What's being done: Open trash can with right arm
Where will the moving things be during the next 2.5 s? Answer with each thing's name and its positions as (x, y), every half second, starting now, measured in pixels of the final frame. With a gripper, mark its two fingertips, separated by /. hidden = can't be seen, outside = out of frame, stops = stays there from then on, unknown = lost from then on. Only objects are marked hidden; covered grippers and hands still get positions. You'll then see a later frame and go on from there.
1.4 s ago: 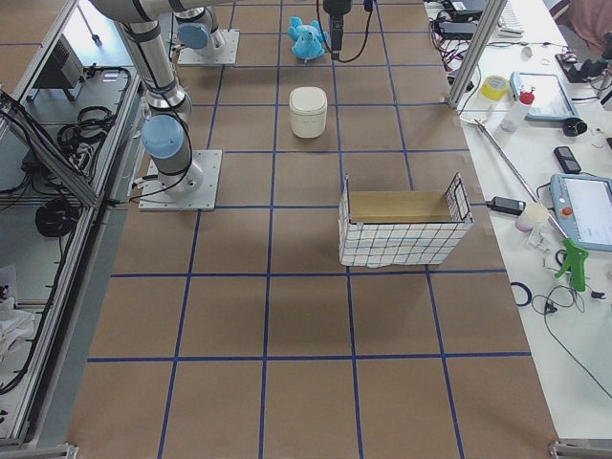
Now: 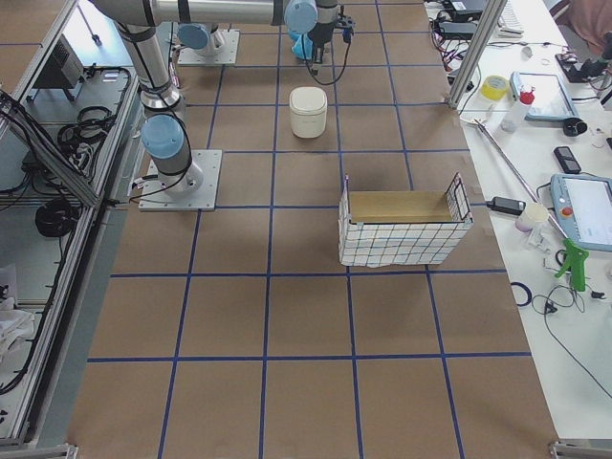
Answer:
cream trash can lid: (308, 98) (308, 98) (308, 98) (308, 96) (308, 89) (308, 82)
black robot gripper: (316, 76)/(316, 74) (311, 91)/(311, 89) (309, 101)/(309, 99) (313, 98)/(313, 97) (327, 84)/(327, 83) (339, 72)/(339, 70)

